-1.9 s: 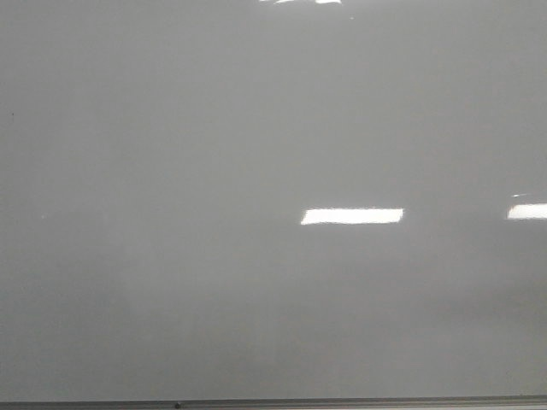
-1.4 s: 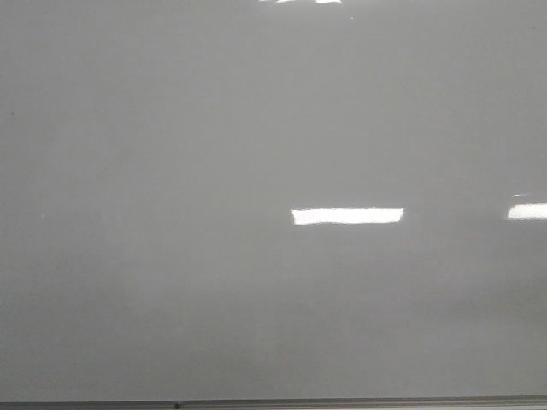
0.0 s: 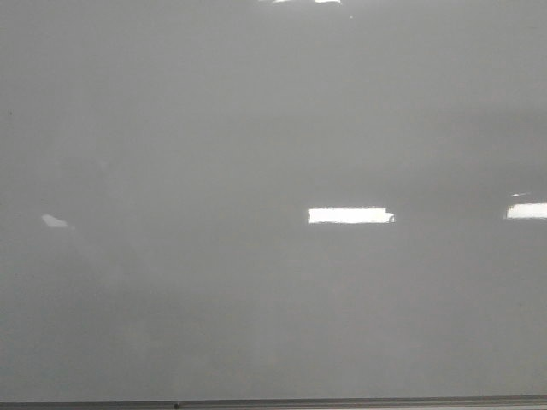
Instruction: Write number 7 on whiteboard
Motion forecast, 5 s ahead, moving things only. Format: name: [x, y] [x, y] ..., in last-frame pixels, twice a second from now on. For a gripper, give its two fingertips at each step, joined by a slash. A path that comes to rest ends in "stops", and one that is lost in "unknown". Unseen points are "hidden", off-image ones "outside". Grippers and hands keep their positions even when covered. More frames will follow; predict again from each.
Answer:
whiteboard marker with taped red ball: hidden hidden hidden hidden hidden [33, 48] [67, 50] [66, 48] [69, 44] [98, 44] [168, 44]
left gripper: outside outside outside outside outside outside [62, 133]/[43, 44] [71, 125]/[51, 35] [74, 125]/[57, 31] [79, 119]/[71, 30] [88, 101]/[90, 32]
right gripper: outside outside outside outside outside outside outside [134, 52]/[88, 26] [134, 41]/[90, 16] [164, 38]/[123, 12] [221, 36]/[189, 12]

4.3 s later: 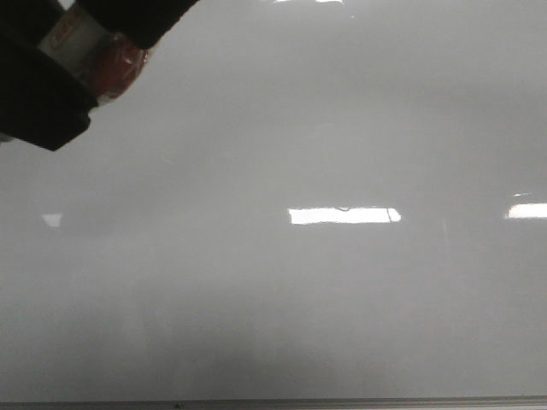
whiteboard marker with taped red ball: [72, 44] [142, 44] [212, 43] [282, 43] [282, 65] [315, 70] [357, 69] [333, 134] [312, 88] [207, 50] [113, 29]
left gripper: [75, 126]/[63, 29] [85, 108]/[83, 31] [95, 89]/[103, 34] [104, 70]/[122, 36] [104, 70]/[122, 36] [105, 69]/[123, 35] [107, 68]/[125, 33] [108, 67]/[126, 32] [111, 71]/[128, 35] [108, 97]/[114, 15] [111, 86]/[109, 8]
right gripper: [144, 39]/[98, 12] [200, 37]/[164, 12] [256, 35]/[230, 13] [313, 32]/[297, 13] [304, 59]/[291, 41] [338, 64]/[325, 45] [383, 62]/[370, 43] [364, 125]/[347, 105] [364, 74]/[337, 46] [286, 36]/[250, 6] [205, 18]/[172, 0]

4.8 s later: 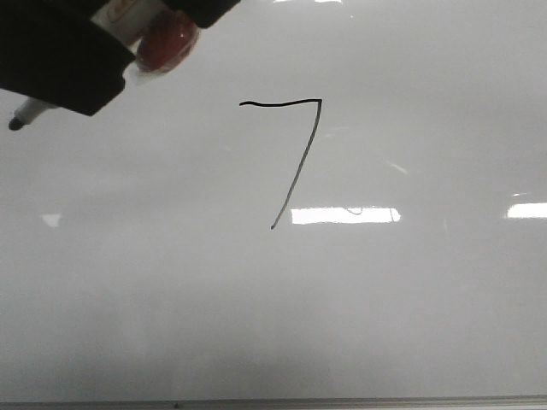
whiteboard marker with taped red ball: [109, 33] [117, 22] [54, 18] [5, 15] hidden hidden hidden hidden hidden hidden hidden
left gripper: [109, 92]/[107, 10] [113, 75]/[111, 3] outside outside outside outside outside outside outside outside outside

